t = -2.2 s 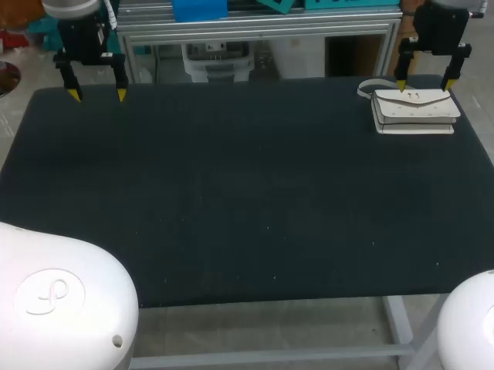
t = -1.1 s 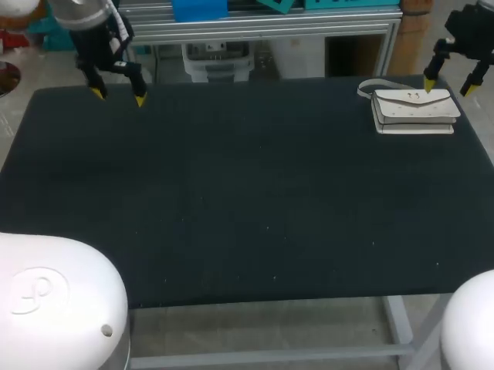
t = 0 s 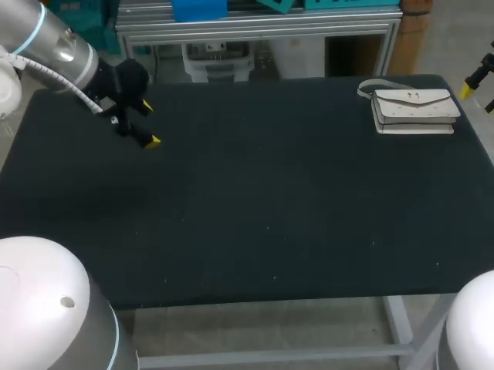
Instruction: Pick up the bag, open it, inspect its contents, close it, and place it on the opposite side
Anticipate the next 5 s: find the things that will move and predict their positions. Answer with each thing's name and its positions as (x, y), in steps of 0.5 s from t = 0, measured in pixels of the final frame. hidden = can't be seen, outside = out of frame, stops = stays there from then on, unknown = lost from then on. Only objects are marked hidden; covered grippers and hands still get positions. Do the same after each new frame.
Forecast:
white handbag: (415, 110) (415, 110) (415, 110) (415, 110) (406, 110) (390, 116) (380, 119) (356, 127) (317, 144) (293, 160) (284, 164)
robot's left gripper: (149, 124) (157, 129) (153, 130) (149, 136) (151, 145) (156, 153) stops
robot's right gripper: (479, 103) (475, 104) (462, 104) (450, 107) (442, 107) (427, 110) (416, 113) (398, 117) (352, 134) (329, 152) (330, 153)

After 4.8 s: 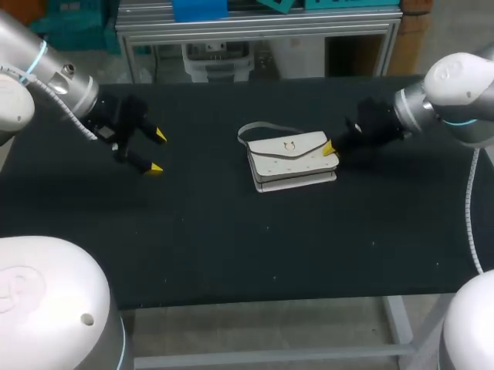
white handbag: (293, 160) (271, 168) (250, 176) (235, 183) stops
robot's left gripper: (158, 153) (158, 153) (158, 153) (158, 153) (158, 153) (158, 153) (158, 153) (158, 153) (170, 146) (182, 143) (185, 144)
robot's right gripper: (329, 153) (315, 158) (291, 168) (275, 180) (274, 178) (288, 173) (290, 164) (287, 160) (274, 168) (275, 175) (265, 185)

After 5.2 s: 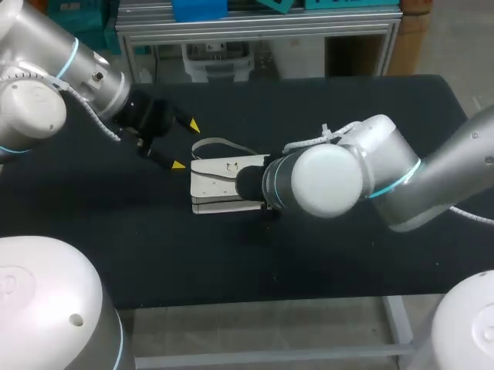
robot's left gripper: (186, 146) (193, 147) (196, 150) (197, 150) (199, 155) (204, 170) (205, 173) (208, 173) (211, 165) (207, 152) (203, 149)
robot's right gripper: (267, 184) (263, 181) (265, 179) (262, 182) (258, 190) (254, 191) stops

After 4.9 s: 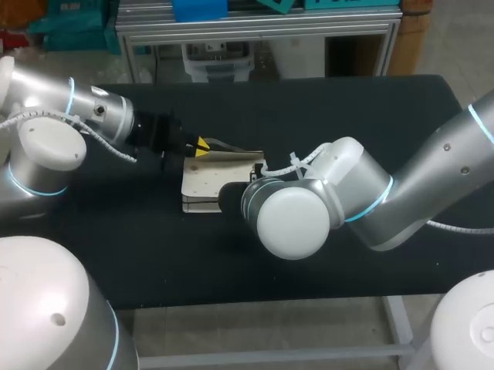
white handbag: (225, 181) (225, 181) (225, 181) (225, 181) (224, 179) (221, 172) (220, 164) (219, 158) (217, 156) (225, 153) (225, 153)
robot's left gripper: (202, 148) (205, 156) (212, 153) (212, 152) (213, 150) (210, 137) (206, 125) (200, 117) (200, 115) (210, 109) (214, 113)
robot's right gripper: (253, 191) (253, 191) (253, 191) (253, 191) (253, 191) (247, 185) (251, 179) (254, 172) (252, 161) (254, 150) (254, 138)

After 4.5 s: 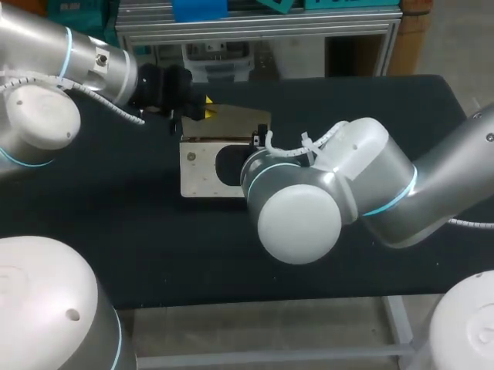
robot's right gripper: (254, 150) (254, 138) (249, 139) (245, 151) (246, 144) (244, 147) (242, 151) stops

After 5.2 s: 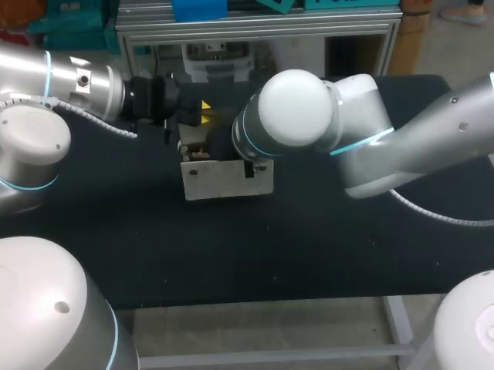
white handbag: (225, 154) (227, 160) (235, 163) (239, 166) (236, 167) (234, 169) (233, 169) (233, 169) (233, 170) (233, 174) (233, 179)
robot's left gripper: (208, 114) (214, 118) (218, 119) (222, 126) (224, 132) (222, 132) (222, 133) (223, 133) (223, 135) (224, 140) (224, 145)
robot's right gripper: (238, 146) (241, 147) (244, 160) (251, 186) (258, 202) (255, 206) (262, 205) (263, 198) (261, 194) stops

